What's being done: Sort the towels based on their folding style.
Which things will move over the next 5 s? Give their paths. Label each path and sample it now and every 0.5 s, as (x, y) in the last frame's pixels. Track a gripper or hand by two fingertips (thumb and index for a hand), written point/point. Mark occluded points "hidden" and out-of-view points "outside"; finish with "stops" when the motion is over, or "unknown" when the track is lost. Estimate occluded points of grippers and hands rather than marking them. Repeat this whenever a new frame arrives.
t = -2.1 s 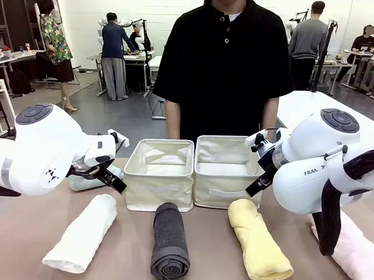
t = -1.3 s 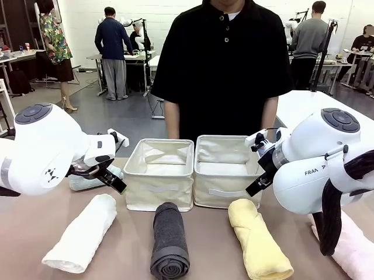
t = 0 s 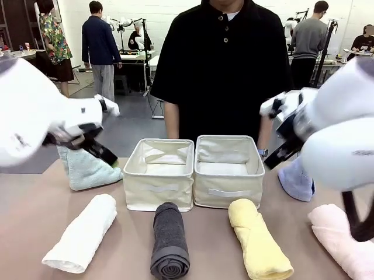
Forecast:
white rolled towel: (82, 235) (82, 235) (82, 235) (82, 235) (82, 235) (82, 235) (82, 235) (82, 235) (82, 235) (82, 213) (122, 162)
hand on the left: outside outside outside outside outside outside (186, 119)/(185, 126) (160, 156)/(146, 164) (118, 217)/(82, 226) (102, 216)/(58, 223) (138, 156)/(108, 163)
robot's left gripper: (118, 169)/(99, 157) (96, 123)/(74, 107) (94, 118)/(71, 103) (91, 114)/(77, 102) (11, 94)/(41, 87) outside outside stops
robot's right gripper: (286, 156)/(264, 171) (336, 98)/(305, 119) (337, 92)/(306, 113) (329, 99)/(309, 116) outside outside outside outside outside stops

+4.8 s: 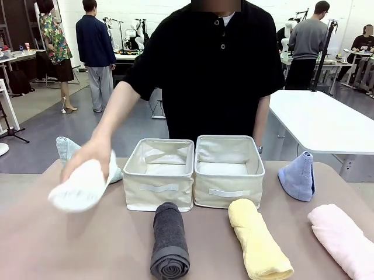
white rolled towel: (84, 182) (180, 132) (218, 140) (225, 153) (225, 159) (224, 163) stops
mint triangular folded towel: (85, 167) (85, 167) (85, 167) (85, 167) (85, 167) (85, 167) (85, 167) (85, 167) (84, 167) (83, 165) (62, 146)
hand on the left: (106, 180)/(62, 183) (184, 120)/(178, 133) (228, 135)/(235, 148) (237, 150)/(245, 161) (235, 155)/(242, 166) (233, 159)/(238, 169) (205, 144)/(205, 152) outside outside outside outside
robot's left gripper: outside outside (22, 89)/(38, 80) (58, 119)/(58, 106) (60, 134)/(59, 122) (62, 133)/(61, 122) (66, 145)/(65, 134) (71, 152)/(70, 142) (70, 150)/(69, 144) (69, 147)/(68, 146) (62, 140)/(61, 138)

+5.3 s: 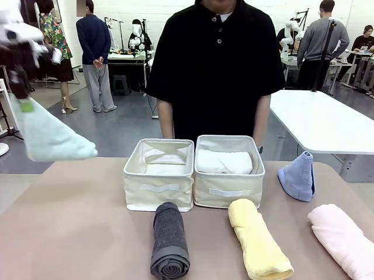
yellow rolled towel: (258, 240) (258, 240) (258, 240) (252, 198) (245, 145) (234, 155) (228, 163) (227, 168) (227, 171) stops
mint triangular folded towel: (49, 134) (31, 120) (32, 119) (44, 114) (58, 106) (100, 117) (131, 126) (142, 129) (146, 136) (152, 146) (153, 157)
hand on the left: outside (209, 135)/(208, 142) (259, 199)/(240, 228) (262, 182)/(247, 208) (251, 139)/(245, 156) (241, 145)/(243, 156) (235, 154)/(240, 163) (232, 162)/(236, 172) (231, 167)/(236, 176) (232, 162)/(236, 171) (235, 134)/(233, 146)
robot's left gripper: (34, 115)/(35, 114) outside (4, 93)/(5, 91) (4, 92)/(5, 90) (39, 79)/(41, 77) (84, 84)/(86, 81) (118, 101)/(119, 98) (128, 104)/(128, 102) (131, 109)/(132, 107) (138, 121)/(138, 119) (141, 137)/(141, 135)

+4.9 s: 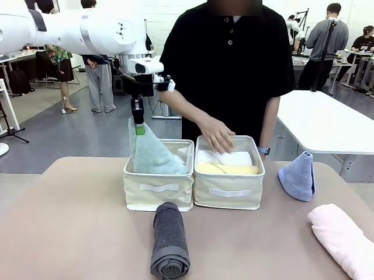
mint triangular folded towel: (154, 155) (152, 162) (151, 170) (151, 171) (150, 170) stops
hand on the right: outside outside outside outside outside outside outside outside (257, 107)/(252, 114) (312, 136)/(320, 156) (340, 236)/(372, 229)
robot's left gripper: (141, 133)/(141, 132) (141, 148)/(141, 146) (144, 158)/(144, 157) (144, 161)/(145, 157) (143, 163)/(145, 156) (143, 162)/(145, 152) (127, 138)/(131, 128) (79, 140)/(86, 128) (80, 140)/(88, 128) (79, 136)/(87, 125) (33, 102)/(51, 92)

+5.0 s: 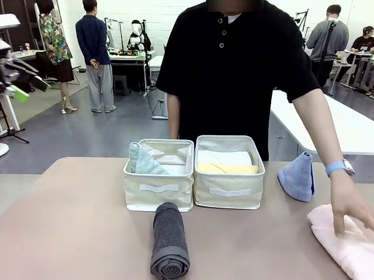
pink rolled towel: (346, 243) (347, 243) (347, 242) (347, 237) (334, 195) (253, 155) (229, 163) (228, 177) hidden hidden hidden
hand on the right: (340, 236)/(372, 229) (320, 240)/(373, 257) (330, 240)/(373, 255) (336, 232)/(373, 241) (314, 184)/(359, 199) (245, 141)/(265, 163) (214, 155)/(228, 171) (214, 171)/(225, 180) (218, 174)/(228, 184) outside outside
robot's left gripper: (33, 102)/(51, 92) (3, 93)/(20, 83) outside stops
robot's right gripper: outside outside outside outside outside outside outside (348, 122)/(334, 134) (337, 136)/(320, 145) (337, 133)/(320, 142) (327, 139)/(304, 144)

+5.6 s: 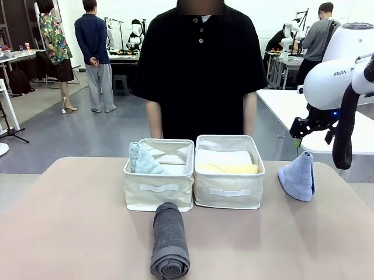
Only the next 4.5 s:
dark gray rolled towel: (170, 242) (170, 242) (170, 242) (170, 242) (170, 242) (169, 242) (173, 234) (195, 193) (224, 150) (227, 158)
blue triangular folded towel: (298, 178) (298, 178) (298, 178) (298, 178) (298, 178) (298, 178) (300, 172) (309, 157) (334, 151) (356, 161)
hand on the left: outside outside outside (201, 121)/(200, 129) (196, 172)/(186, 186) (189, 221)/(165, 244) (188, 222)/(160, 246) (204, 180)/(192, 197) (231, 139)/(241, 149) (239, 149)/(246, 160)
robot's right gripper: (327, 143)/(298, 145) (327, 142)/(298, 145) (326, 146)/(297, 149) (319, 156)/(292, 159) (306, 166)/(299, 166) (305, 167)/(304, 167) (307, 165)/(303, 166) (332, 138)/(327, 139) (349, 133)/(345, 135) outside

